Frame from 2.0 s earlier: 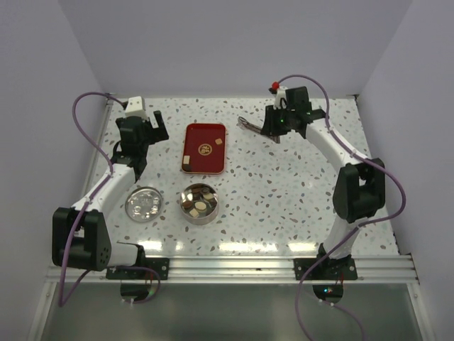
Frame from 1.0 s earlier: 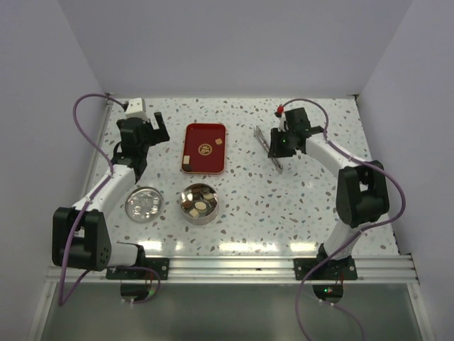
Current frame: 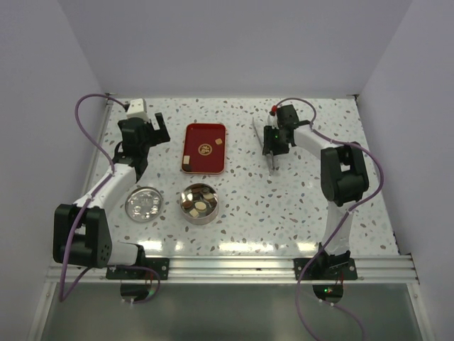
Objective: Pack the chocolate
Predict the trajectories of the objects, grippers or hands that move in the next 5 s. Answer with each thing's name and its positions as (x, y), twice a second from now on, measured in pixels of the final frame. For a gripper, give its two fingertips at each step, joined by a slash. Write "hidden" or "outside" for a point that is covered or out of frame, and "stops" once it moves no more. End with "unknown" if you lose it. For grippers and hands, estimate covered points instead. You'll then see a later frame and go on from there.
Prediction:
round tin lid with pink printed top: (144, 204) (144, 204) (144, 204) (144, 204) (144, 204) (144, 204) (145, 204) (146, 195) (147, 159) (176, 119) (209, 105)
robot's left gripper: (140, 131)/(164, 127) (140, 133)/(164, 128) (136, 159)/(158, 148) (148, 181)/(165, 169) (151, 189)/(166, 178) (153, 193)/(164, 184) (157, 191)/(160, 189) (157, 185)/(157, 185) (154, 146)/(154, 146) (183, 110)/(183, 110) (204, 102)/(204, 102)
robot's right gripper: (264, 153)/(274, 154) (261, 154)/(277, 153) (261, 142)/(277, 141) (256, 129)/(271, 129) (257, 131)/(272, 131) (257, 130)/(272, 130) (258, 130)/(273, 130) (258, 131)/(272, 131) (259, 126)/(274, 126) (250, 118)/(263, 118) (239, 97)/(245, 96)

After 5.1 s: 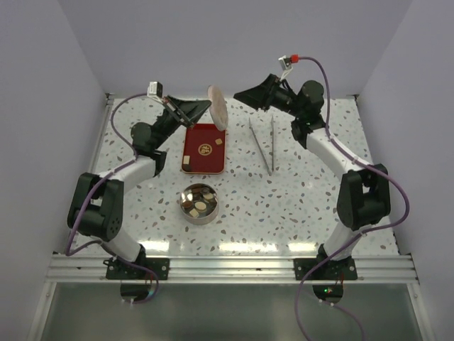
round tin lid with pink printed top: (218, 107) (222, 98) (222, 97) (223, 93) (224, 90) (224, 92) (225, 94) (226, 91) (231, 89) (237, 89) (241, 98)
robot's left gripper: (210, 101)/(210, 101) (213, 90)/(213, 90) (214, 88)/(214, 88) (214, 85)/(214, 85) (216, 77)/(216, 77) (214, 86)/(214, 86) (213, 90)/(213, 90) (212, 89)/(212, 89) (215, 90)/(215, 90) (220, 97)/(218, 95) (229, 107)/(224, 102)
robot's right gripper: (234, 96)/(239, 95) (230, 106)/(235, 106) (230, 108)/(235, 108) (230, 106)/(233, 106) (231, 103)/(231, 105) (233, 106)/(230, 110) (237, 105)/(234, 108) (241, 101)/(239, 104) (244, 95)/(242, 97) stops

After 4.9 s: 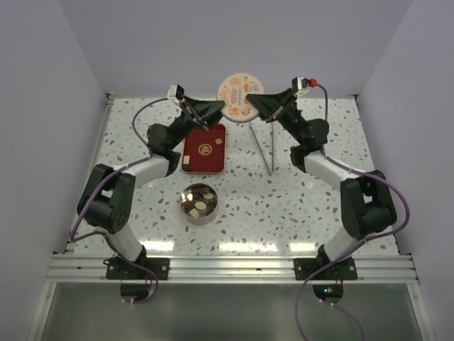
round tin lid with pink printed top: (240, 97) (242, 102) (243, 112) (236, 150) (225, 174) (221, 183) (220, 191) (216, 192) (212, 196) (210, 197) (208, 197)
robot's left gripper: (228, 106)/(224, 102) (224, 115)/(217, 105) (191, 118)/(189, 113) (166, 122)/(186, 122) (172, 167)/(191, 165) (174, 184)/(193, 181) (174, 197)/(192, 192) (178, 199)/(195, 194) stops
robot's right gripper: (247, 95)/(246, 96) (248, 100)/(247, 100) (247, 109)/(247, 109) (238, 147)/(238, 148) (227, 169)/(227, 171) (222, 177)/(222, 179) (221, 186)/(222, 188) (217, 188)/(219, 189) (215, 192)/(218, 193) (213, 194)/(218, 195) (210, 194)/(216, 195)

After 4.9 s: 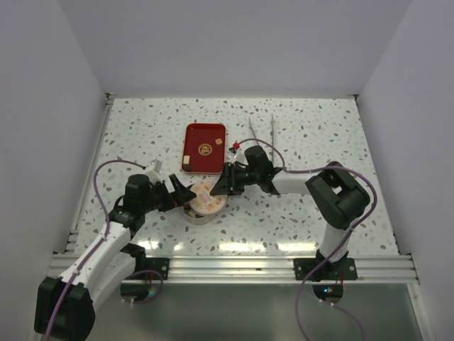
round tin lid with pink printed top: (208, 197) (205, 197) (204, 197) (202, 198) (201, 199) (199, 201) (197, 202) (196, 204) (193, 206) (191, 209) (190, 210)
round metal tin of chocolates: (199, 203) (199, 203) (199, 203) (199, 203) (199, 203) (198, 204) (197, 205) (196, 207) (193, 209) (191, 212) (190, 212)
robot's left gripper: (179, 199)/(195, 194) (179, 200)/(195, 194) (179, 200)/(195, 195) (179, 200)/(195, 194) (179, 199)/(195, 193) (179, 199)/(195, 193) (179, 198)/(195, 192) (176, 201)/(192, 194) (173, 202)/(190, 195) (168, 202)/(187, 194) (165, 209)/(184, 200)
robot's right gripper: (210, 194)/(216, 195) (208, 194)/(215, 194) (206, 194)/(214, 194) (205, 195)/(214, 194) (204, 196)/(214, 194) (203, 198)/(213, 196) (202, 199)/(213, 196) (201, 201)/(212, 198) (199, 202)/(210, 199) (197, 205)/(207, 202) (197, 205)/(207, 202)

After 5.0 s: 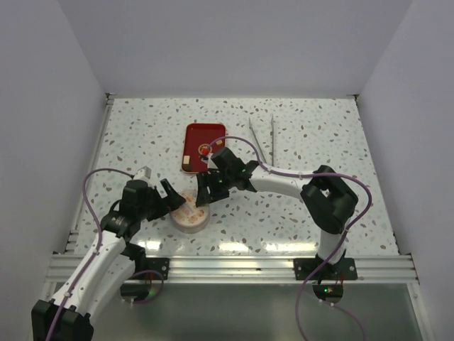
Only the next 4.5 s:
round tin lid with pink printed top: (190, 210) (190, 210) (190, 210) (194, 206) (198, 203) (203, 200) stops
round metal tin of chocolates: (190, 212) (190, 212) (190, 212) (194, 209) (198, 206) (203, 203) stops
robot's left gripper: (165, 208)/(184, 199) (165, 214)/(182, 204) (169, 212)/(178, 207) (172, 209)/(179, 205) (181, 200)/(187, 197) (183, 199)/(190, 196) (175, 200)/(195, 194) (143, 161)/(167, 153) (121, 143)/(146, 134) (117, 141)/(143, 133)
robot's right gripper: (197, 205)/(207, 202) (197, 205)/(207, 202) (197, 205)/(207, 202) (199, 203)/(210, 200) (208, 198)/(220, 194) (210, 197)/(222, 194) (212, 196)/(233, 189) (252, 155)/(275, 153) (289, 137)/(314, 138) (288, 138)/(313, 139)

